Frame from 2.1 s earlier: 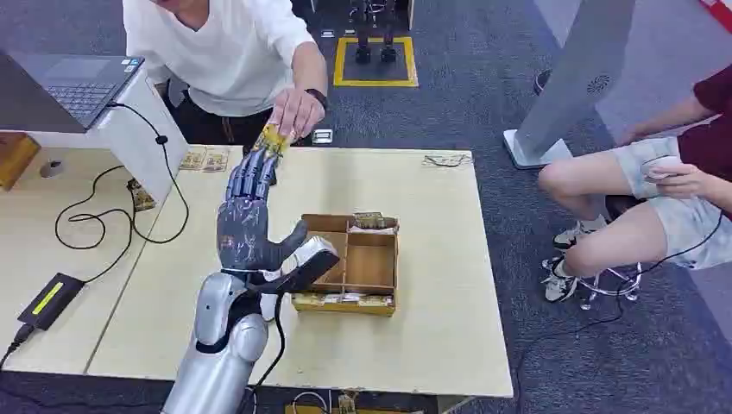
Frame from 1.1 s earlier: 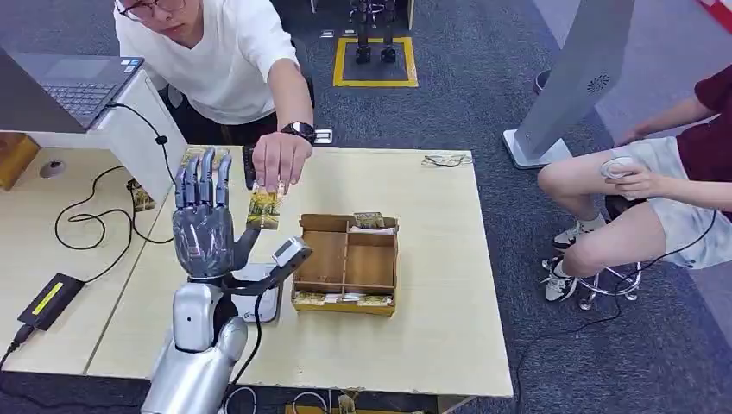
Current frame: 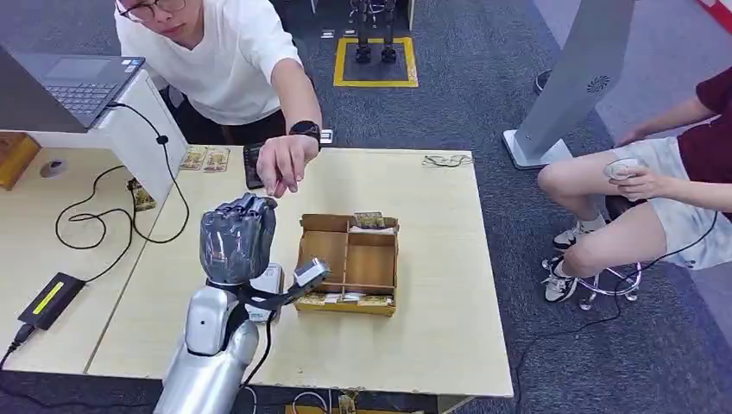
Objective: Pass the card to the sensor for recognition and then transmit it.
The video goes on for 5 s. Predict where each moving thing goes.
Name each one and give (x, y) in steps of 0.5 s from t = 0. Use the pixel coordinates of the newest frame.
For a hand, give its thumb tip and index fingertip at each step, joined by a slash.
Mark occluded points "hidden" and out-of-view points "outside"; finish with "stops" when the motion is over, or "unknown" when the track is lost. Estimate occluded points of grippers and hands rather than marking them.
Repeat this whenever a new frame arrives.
yellow trading card: (262, 201) (260, 197) (257, 197) (258, 199) (258, 202) (258, 204) (255, 206) (255, 208) (246, 213) (226, 218) (226, 240)
robot hand: (271, 208)/(271, 201) (265, 207)/(265, 200) (261, 210)/(260, 198) (260, 212)/(258, 199) (258, 215)/(257, 200) (257, 214)/(256, 202) (255, 209)/(257, 202) (255, 211)/(257, 204) (244, 216)/(244, 208) (221, 223)/(221, 215) (221, 243)/(219, 234)
human hand with watch on the left: (264, 186)/(272, 194) (260, 183)/(267, 191) (256, 182)/(263, 191) (257, 183)/(265, 191) (258, 183)/(266, 191) (260, 186)/(270, 190) (284, 194)/(294, 192) (307, 205)/(328, 202) (299, 218)/(334, 215) (301, 233)/(321, 229) (281, 238)/(294, 244)
human hand with controller on the right: (615, 169)/(609, 181) (620, 175)/(612, 188) (619, 175)/(611, 186) (620, 175)/(612, 186) (621, 175)/(614, 186) (622, 175)/(615, 186) (624, 179)/(617, 191) (633, 195)/(624, 207) (646, 217)/(636, 230) (655, 233)/(646, 248) (645, 237)/(638, 251)

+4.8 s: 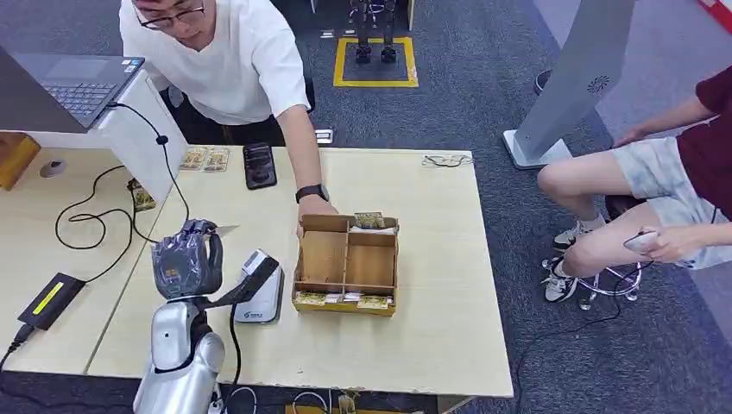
yellow trading card: (220, 231) (234, 253) (248, 260) (252, 266) (256, 270) (263, 271) (268, 272) (268, 272) (274, 262) (268, 223) hidden
grey card reader: (261, 295) (261, 295) (256, 269) stops
robot hand: (215, 234)/(214, 226) (230, 255)/(228, 246) (246, 264)/(245, 255) (250, 269)/(250, 259) (256, 273)/(256, 262) (265, 274)/(264, 263) (272, 276)/(271, 264) (272, 276)/(271, 264) (274, 262)/(274, 249) (267, 226)/(265, 217) (280, 226)/(274, 195)
human hand with watch on the left: (301, 233)/(321, 229) (250, 246)/(254, 268) (252, 225)/(250, 246) (254, 220)/(255, 234) (257, 218)/(260, 229) (258, 221)/(263, 232) (260, 224)/(265, 236) (262, 228)/(263, 242) (263, 228)/(262, 241) (273, 212)/(274, 230) (274, 193)/(278, 209)
human hand with controller on the right: (647, 236)/(640, 250) (642, 239)/(634, 253) (639, 238)/(631, 250) (629, 241)/(621, 253) (621, 242)/(614, 254) (619, 242)/(612, 254) (618, 237)/(611, 249) (627, 213)/(620, 226) (643, 184)/(635, 198) (640, 169)/(631, 180) (634, 163)/(624, 173)

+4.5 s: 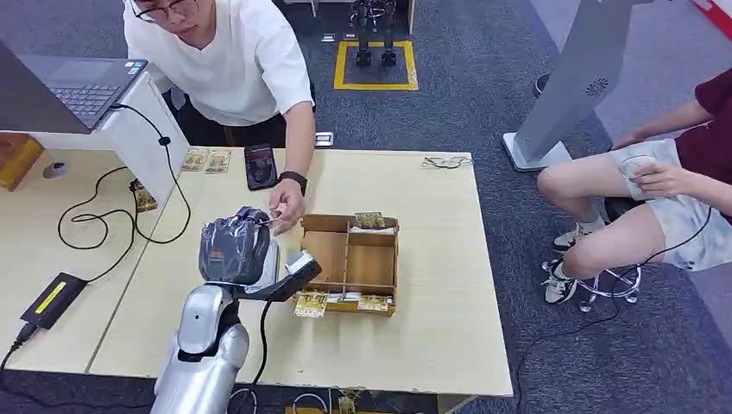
yellow trading card: (268, 223) hidden hidden hidden hidden (194, 160) stops
robot hand: (267, 226)/(265, 217) (280, 226)/(274, 195) (293, 226)/(282, 173) (304, 232)/(289, 166) (312, 248)/(292, 182) (319, 265)/(296, 197) (342, 292)/(334, 231) (353, 311)/(363, 252) (350, 316)/(363, 253) (349, 313)/(362, 252) (353, 318)/(369, 257)
human hand with watch on the left: (273, 212)/(274, 230) (274, 193)/(278, 209) (274, 175)/(282, 189) (261, 164)/(271, 176) (229, 164)/(236, 174) (196, 164)/(200, 173) (189, 118)/(191, 141) (300, 196)/(315, 208) (299, 231)/(316, 220) (295, 223)/(309, 218) (294, 221)/(312, 218)
human hand with controller on the right: (640, 169)/(631, 180) (634, 163)/(624, 173) (627, 156)/(617, 166) (634, 151)/(624, 162) (662, 150)/(651, 161) (690, 148)/(678, 159) (690, 149)/(679, 160) (665, 153)/(657, 164) (659, 162)/(651, 172) (652, 159)/(643, 167) (642, 155)/(632, 163)

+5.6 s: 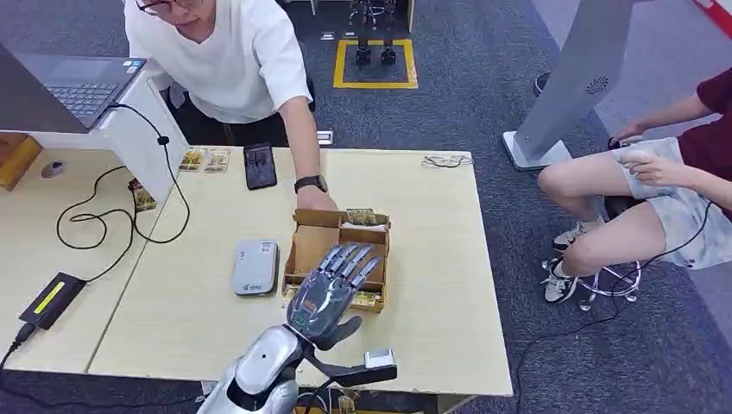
robot hand: (359, 320)/(379, 260) (357, 316)/(375, 255) (355, 316)/(372, 257) (340, 308)/(349, 247) (334, 302)/(339, 242) (336, 294)/(341, 242) (338, 286)/(343, 242) (340, 284)/(347, 243) (343, 287)/(350, 246) (345, 291)/(353, 245) (344, 295)/(350, 233)
human hand with watch on the left: (297, 218)/(316, 222) (297, 218)/(316, 222) (297, 218)/(316, 222) (297, 218)/(316, 222) (297, 218)/(316, 222) (295, 217)/(311, 218) (293, 216)/(306, 213) stops
human hand with controller on the right: (631, 157)/(621, 164) (620, 164)/(610, 172) (612, 173)/(602, 181) (610, 177)/(599, 188) (615, 176)/(605, 185) (620, 170)/(610, 180) (625, 165)/(615, 174) (626, 163)/(616, 172) (625, 163)/(616, 172) (624, 163)/(615, 171) (620, 161)/(611, 169)

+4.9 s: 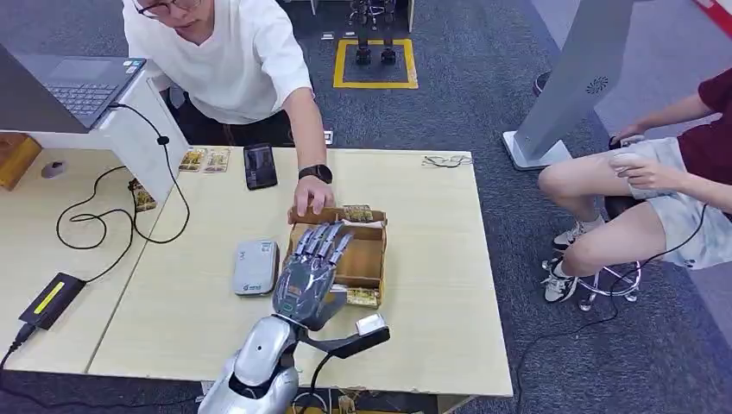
robot hand: (344, 296)/(350, 234) (343, 291)/(349, 229) (344, 298)/(351, 238) (345, 306)/(353, 246) (349, 309)/(359, 250) (353, 310)/(365, 253) (360, 314)/(374, 257) (364, 324)/(382, 268) (365, 323)/(383, 265) (364, 323)/(380, 266) (361, 317)/(376, 263)
human hand with watch on the left: (291, 214)/(301, 215) (291, 214)/(301, 214) (288, 211)/(299, 207) (286, 209)/(298, 199) (296, 206)/(310, 204) (304, 205)/(320, 209) stops
human hand with controller on the right: (622, 160)/(613, 168) (610, 164)/(600, 172) (608, 164)/(599, 173) (606, 165)/(597, 174) (613, 159)/(603, 167) (618, 154)/(607, 161) (613, 156)/(601, 163) (605, 156)/(595, 162) (602, 153)/(591, 160) stops

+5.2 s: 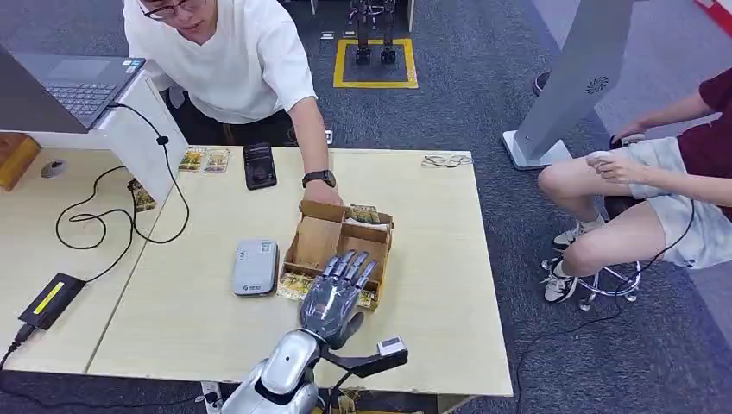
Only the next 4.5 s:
divided cardboard box: (337, 255) (337, 260) (333, 273) stops
yellow trading card: (358, 298) (358, 301) hidden hidden hidden hidden (353, 183) hidden hidden (353, 185)
yellow trading card: (295, 286) (293, 290) (289, 306) (289, 306) hidden hidden hidden hidden hidden hidden
robot hand: (360, 315)/(374, 262) (367, 300)/(371, 289) (371, 303)/(375, 291) (369, 293)/(372, 279) (366, 244)/(369, 233) (360, 194)/(364, 183) (357, 181)/(361, 170) (356, 176)/(359, 165) (358, 184)/(360, 158) (360, 192)/(361, 152)
human hand with watch on the left: (304, 209)/(324, 214) (304, 211)/(321, 216) (305, 216)/(318, 221) (305, 216)/(318, 221) (304, 214)/(317, 219) (319, 180)/(335, 189) (329, 174)/(348, 184) (344, 185)/(359, 206) (347, 186)/(359, 202) (349, 186)/(359, 198)
human hand with controller on the right: (599, 158)/(589, 164) (602, 157)/(594, 164) (605, 154)/(597, 164) (619, 123)/(608, 133) (616, 93)/(604, 103) (598, 79)/(588, 90) (590, 74)/(579, 83) (579, 74)/(568, 85) (577, 73)/(566, 81) (575, 71)/(564, 78)
human hand resting on the right: (621, 137)/(611, 144) (621, 137)/(611, 144) (621, 137)/(611, 144) (621, 137)/(611, 144) (622, 137)/(612, 144) (623, 137)/(613, 144) (628, 136)/(618, 143) (634, 136)/(623, 143) stops

